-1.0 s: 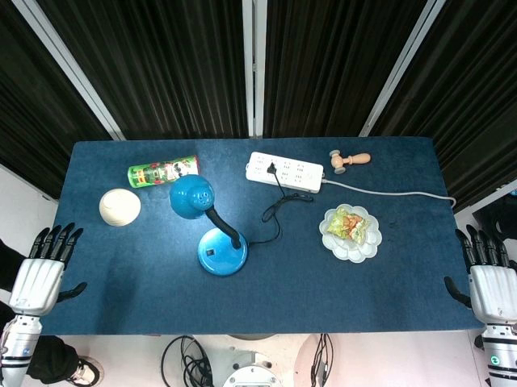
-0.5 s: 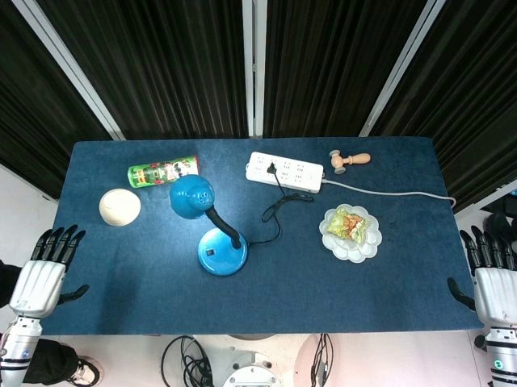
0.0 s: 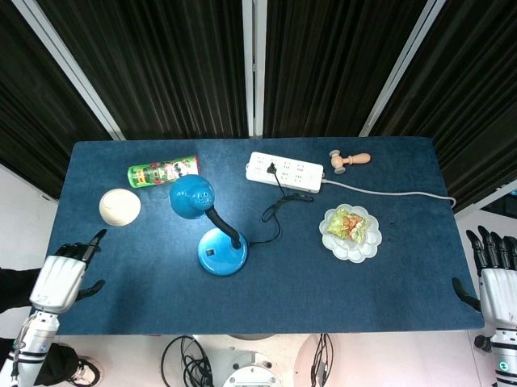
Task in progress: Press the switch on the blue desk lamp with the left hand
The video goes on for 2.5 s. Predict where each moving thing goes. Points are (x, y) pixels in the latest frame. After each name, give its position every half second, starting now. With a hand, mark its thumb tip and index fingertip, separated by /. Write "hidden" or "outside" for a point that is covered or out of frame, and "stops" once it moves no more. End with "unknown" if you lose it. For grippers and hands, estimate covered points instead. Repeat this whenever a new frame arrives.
left hand: (104, 281)/(106, 230) (162, 285)/(180, 253) (183, 284)/(204, 256) (187, 280)/(212, 252) (190, 279)/(214, 252) (191, 278)/(214, 252)
right hand: (454, 278)/(467, 231) (459, 279)/(473, 231) (464, 279)/(481, 231) stops

